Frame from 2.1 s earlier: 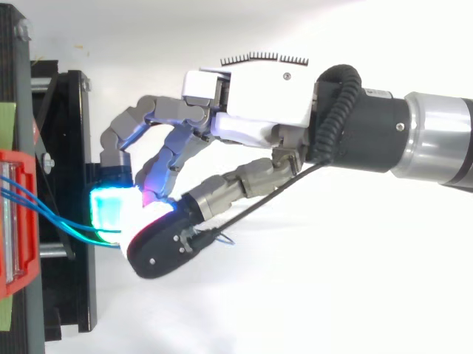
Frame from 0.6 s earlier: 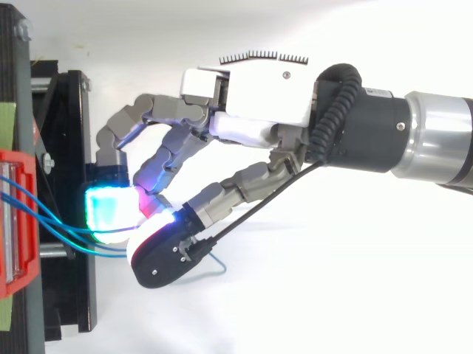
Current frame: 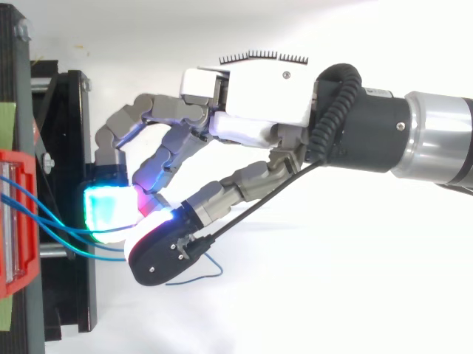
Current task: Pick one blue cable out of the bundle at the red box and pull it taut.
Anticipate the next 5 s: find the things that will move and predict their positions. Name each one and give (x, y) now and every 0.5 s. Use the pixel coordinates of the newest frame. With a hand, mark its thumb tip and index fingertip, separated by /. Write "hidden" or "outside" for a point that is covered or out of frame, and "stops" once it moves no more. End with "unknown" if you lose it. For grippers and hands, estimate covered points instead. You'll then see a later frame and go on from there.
blue cable: (133, 226) (133, 225) (133, 222) (133, 219) (130, 216) (125, 217) (124, 217) (123, 217) (123, 217) (123, 217) (124, 221)
blue cable: (98, 246) (98, 246) (98, 246) (98, 247) (98, 248) (95, 247) (93, 246) (93, 246) (93, 246) (93, 246) (90, 239)
blue cable: (96, 257) (96, 260) (96, 262) (96, 259) (94, 254) (93, 249) stops
robot hand: (135, 266)/(107, 238) (132, 263)/(106, 237) (129, 260)/(105, 237) (129, 258)/(105, 238) (125, 252)/(104, 238) (119, 239)/(104, 239) (112, 230)/(105, 240) (108, 229)/(105, 240) (108, 231)/(105, 240) (109, 232)/(104, 240) (114, 237)/(106, 240)

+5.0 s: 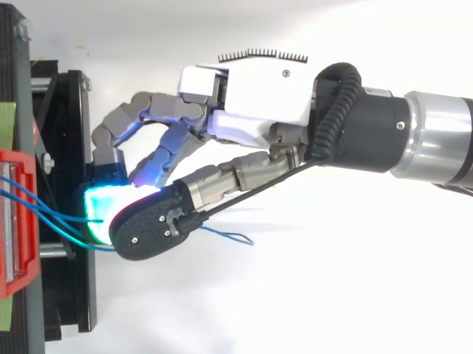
blue cable: (124, 221) (124, 222) (124, 223) (124, 223) (123, 223) (123, 225) (137, 230) (148, 226) (155, 222) (163, 221) (171, 226)
blue cable: (90, 239) (90, 239) (90, 239) (90, 239) (90, 239) (90, 239) (101, 240) (111, 242) (114, 238) (115, 234) (114, 232)
blue cable: (91, 247) (92, 249) (92, 250) (92, 251) (92, 251) (92, 251) (99, 248) (106, 245) (108, 241) (105, 245) (96, 263)
robot hand: (114, 237)/(106, 240) (113, 237)/(106, 240) (115, 237)/(105, 241) (116, 243)/(105, 241) (115, 247)/(105, 242) (115, 247)/(107, 243) (145, 251)/(138, 245) (166, 246)/(160, 240) (186, 239)/(181, 234) (211, 235)/(203, 231) (243, 237)/(226, 233)

